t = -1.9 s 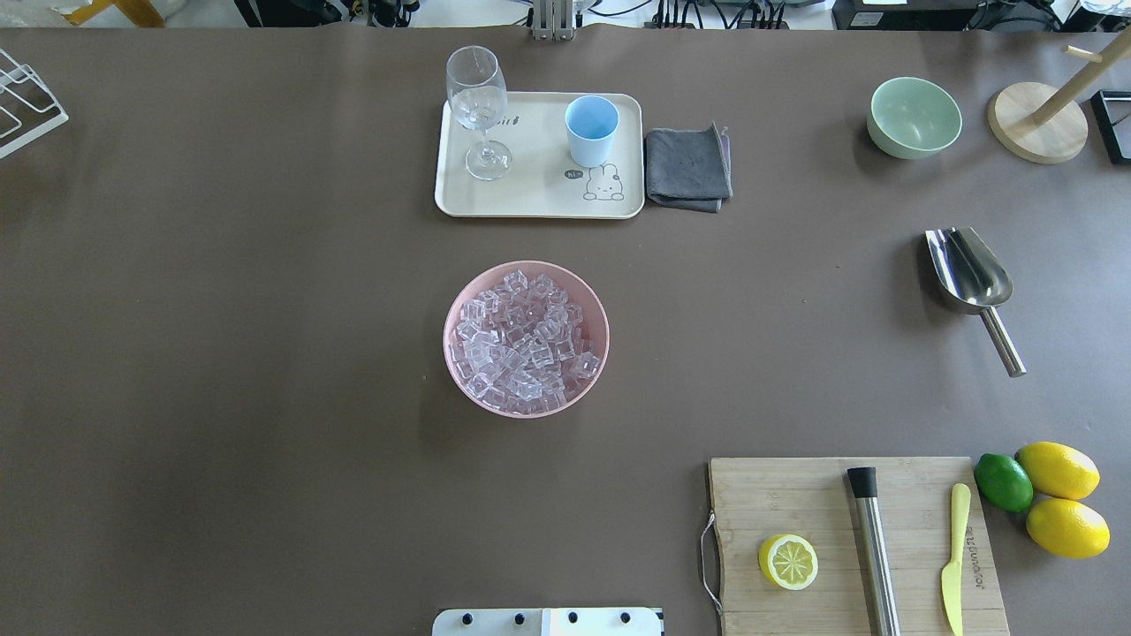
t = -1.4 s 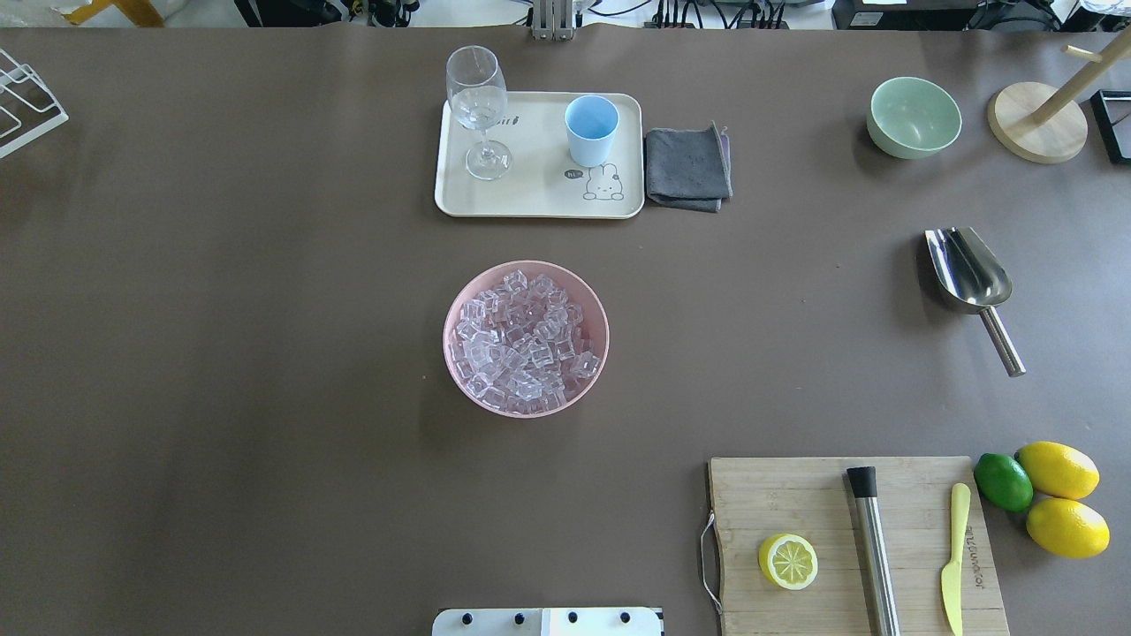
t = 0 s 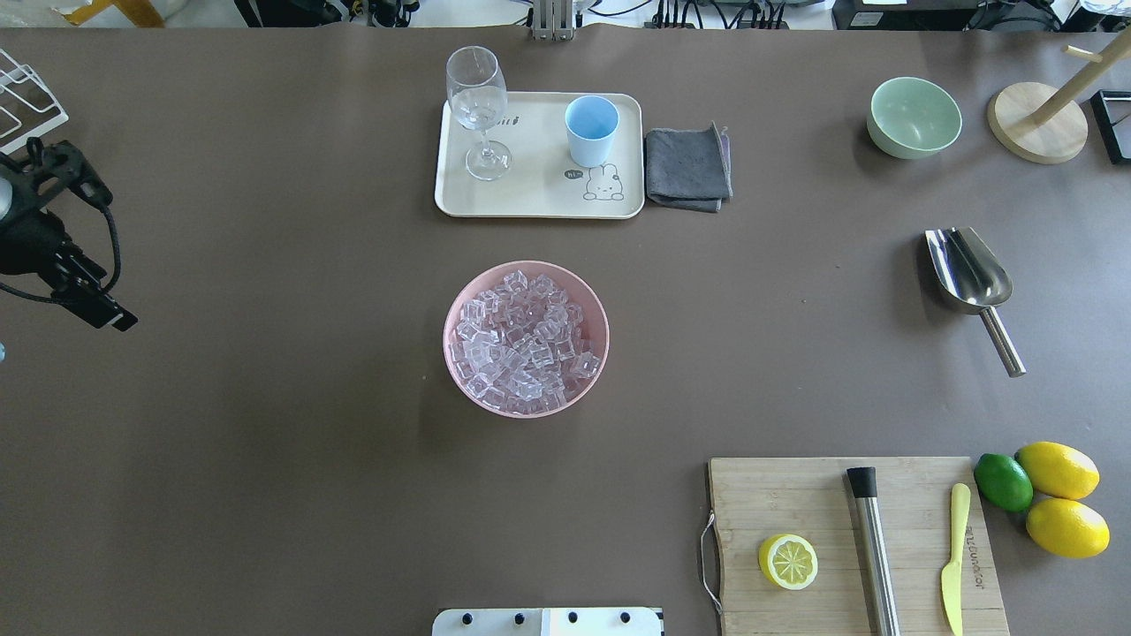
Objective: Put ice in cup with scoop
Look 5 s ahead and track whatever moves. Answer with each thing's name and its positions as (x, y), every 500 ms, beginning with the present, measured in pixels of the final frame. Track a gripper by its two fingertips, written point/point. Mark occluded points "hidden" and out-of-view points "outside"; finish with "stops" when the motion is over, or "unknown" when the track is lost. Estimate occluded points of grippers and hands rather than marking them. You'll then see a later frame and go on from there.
metal scoop: (975, 286) (975, 286) (975, 286) (975, 286) (975, 286) (975, 286) (984, 286) (985, 286) (977, 285) (968, 275) (956, 255)
robot's left gripper: (99, 276)/(126, 320) (182, 288)/(194, 340) (264, 300)/(264, 357) (336, 317)/(331, 380) (379, 322)/(375, 387) (398, 330)/(393, 394) (420, 321)/(416, 384) (429, 311)/(427, 373) (443, 305)/(443, 366) stops
robot's right gripper: outside outside (1064, 315)/outside (1015, 333)/(1084, 333) (981, 343)/(1049, 341) (976, 346)/(1034, 347) (987, 351)/(1008, 352) (986, 353)/(1001, 354) (989, 361)/(1004, 360) (1010, 350)/(1025, 344) (1026, 323)/(1038, 311)

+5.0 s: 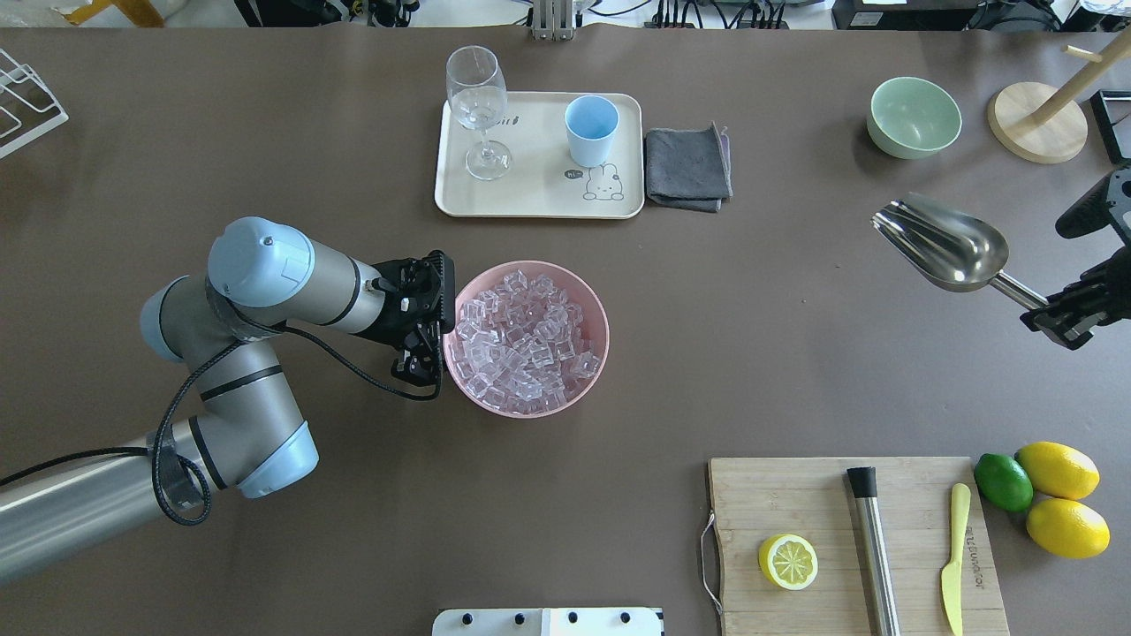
metal scoop: (956, 254) (943, 232) (839, 244) (726, 260) (647, 275) (621, 286) (615, 294) (602, 300) (590, 307) (583, 312) (580, 319)
robot's right gripper: (1026, 323)/(1038, 311) (1037, 285)/(1048, 269) (980, 303)/(986, 284) (836, 295)/(841, 275) (714, 297)/(718, 276) (697, 304)/(698, 284) (703, 298)/(703, 278) (679, 299)/(679, 279) (665, 302)/(665, 283) (644, 309)/(643, 290) (647, 316)/(646, 297)

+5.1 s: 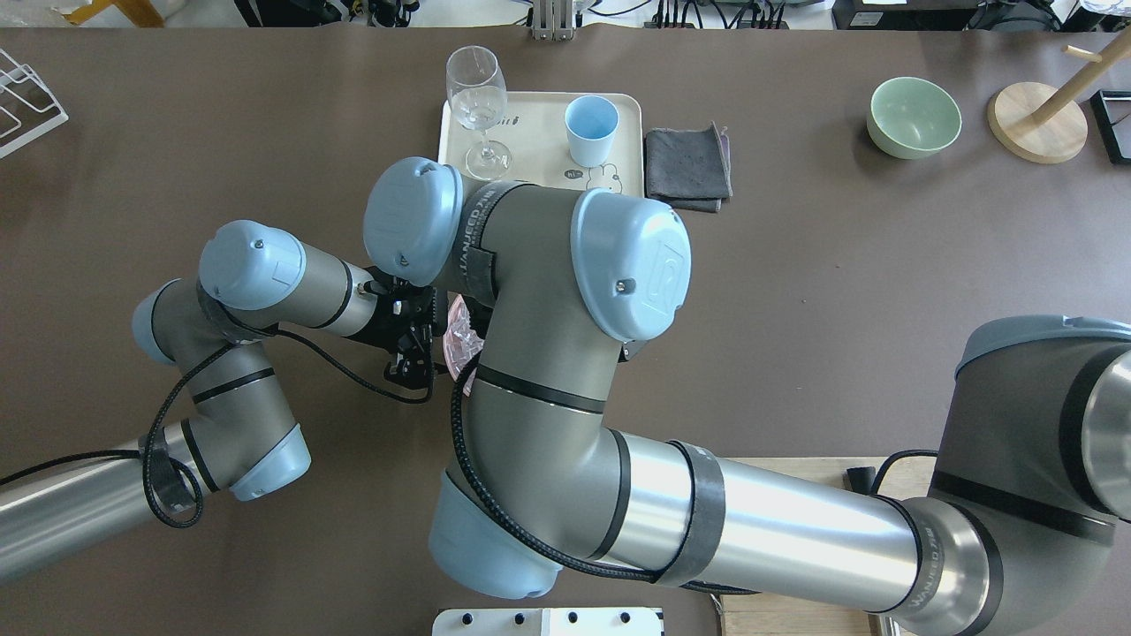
clear ice cube: hidden hidden hidden hidden hidden (456, 327) (452, 331) (417, 349) (339, 387) stops
robot's right gripper: (658, 320)/(657, 301) (660, 325)/(660, 306) (654, 325)/(653, 307) (664, 331)/(664, 313) (663, 336)/(663, 318) (661, 354)/(662, 336) (669, 348)/(671, 331) (669, 347)/(671, 330) (661, 345)/(663, 329) (652, 355)/(655, 339) (648, 353)/(651, 337)

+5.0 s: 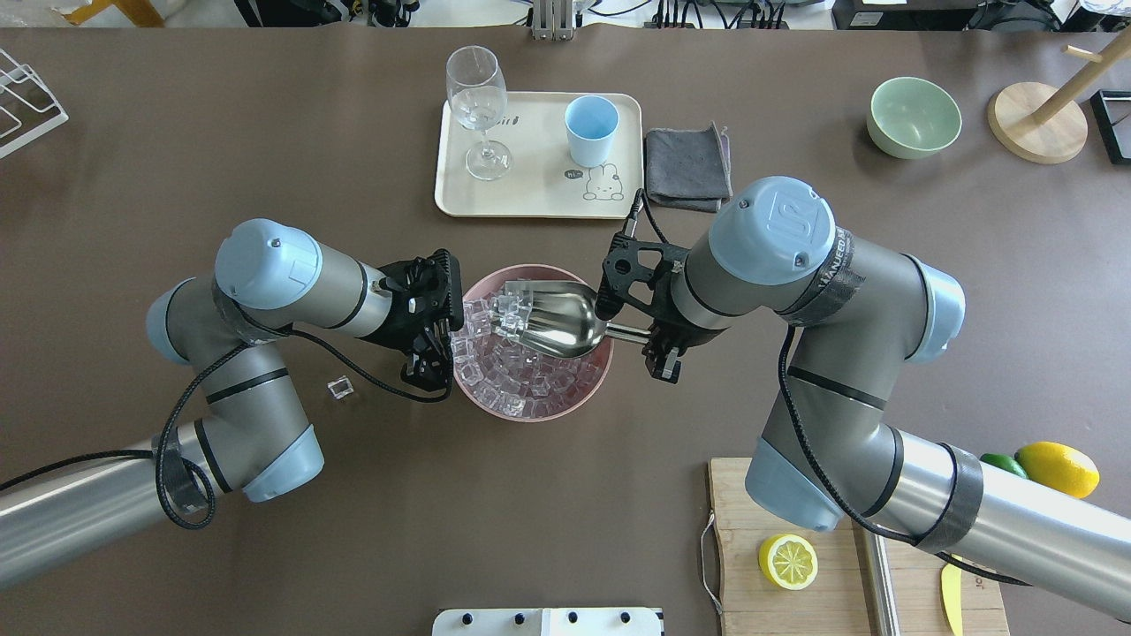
metal scoop: (573, 322) (570, 302) (592, 269) (656, 210) (707, 168) (691, 150) (676, 132) (665, 126) (658, 126) stops
small cluster of ice cubes: (511, 313) (514, 286) (535, 251) (603, 188) (658, 145) (646, 131) (633, 117) (626, 114) (623, 118) (619, 121) (615, 125)
robot's left gripper: (451, 310)/(455, 371) (452, 310)/(456, 371) (452, 311)/(455, 371) (440, 312)/(442, 373) (417, 315)/(419, 377) (377, 304)/(383, 368) (302, 281)/(316, 341) (207, 265)/(229, 320) outside/(1, 235) outside outside
robot's right gripper: (647, 353)/(651, 337) (647, 339)/(651, 324) (668, 314)/(672, 299) (742, 257)/(749, 243) (780, 226)/(789, 214) (758, 189)/(768, 178) (723, 174)/(733, 164) (722, 176)/(732, 166) (722, 170)/(732, 159) (723, 166)/(732, 154) (724, 160)/(733, 148)

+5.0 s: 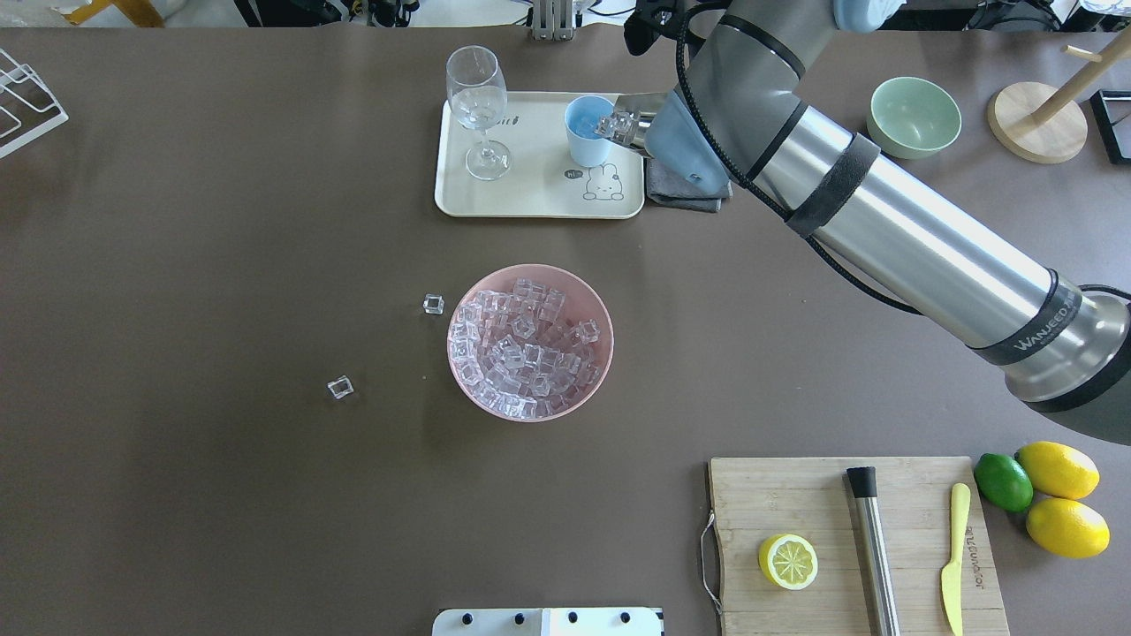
metal scoop: (650, 127) (649, 129) (705, 120) (806, 127) (968, 182) (1057, 235) (1079, 259) (1080, 266) (1079, 270) (1073, 276) (1066, 283)
small cluster of ice cubes: (615, 125) (594, 127) stops
robot's right gripper: (724, 160)/(733, 148) (732, 155)/(740, 143) (739, 149)/(748, 136) (867, 178)/(881, 167) (1005, 258)/(1023, 255) (1078, 315)/(1095, 314) (1091, 332)/(1107, 332) (1091, 337)/(1107, 337) (1091, 340)/(1106, 340) (1086, 344)/(1105, 344) (1071, 344)/(1118, 343)

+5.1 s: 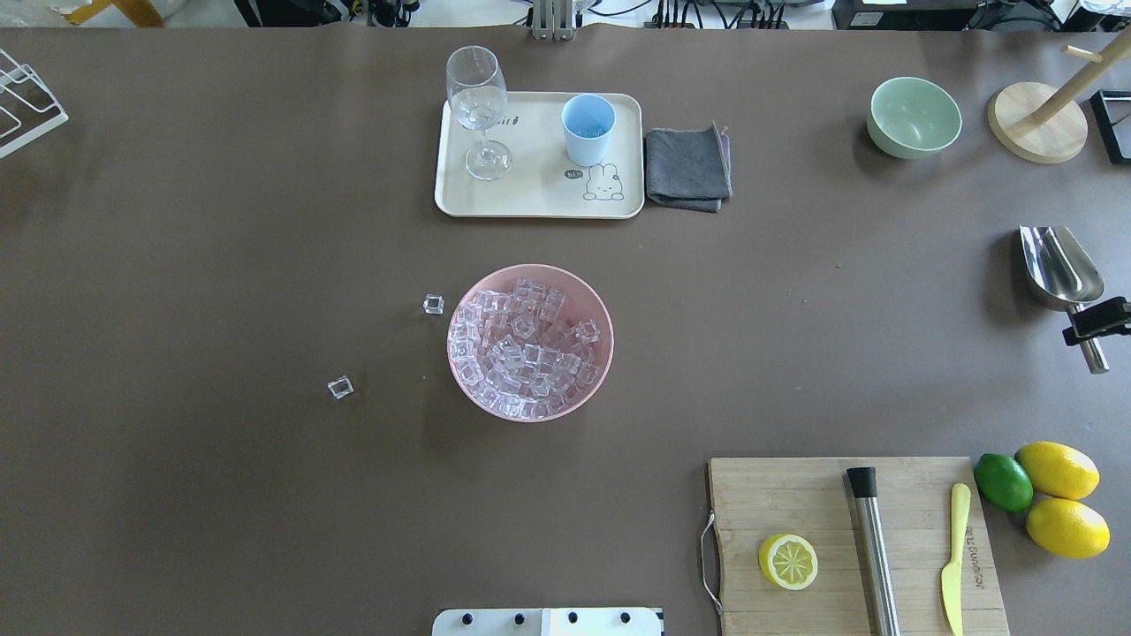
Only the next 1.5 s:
robot's right gripper: (1066, 341)/(1128, 340) (1126, 311)/outside outside outside

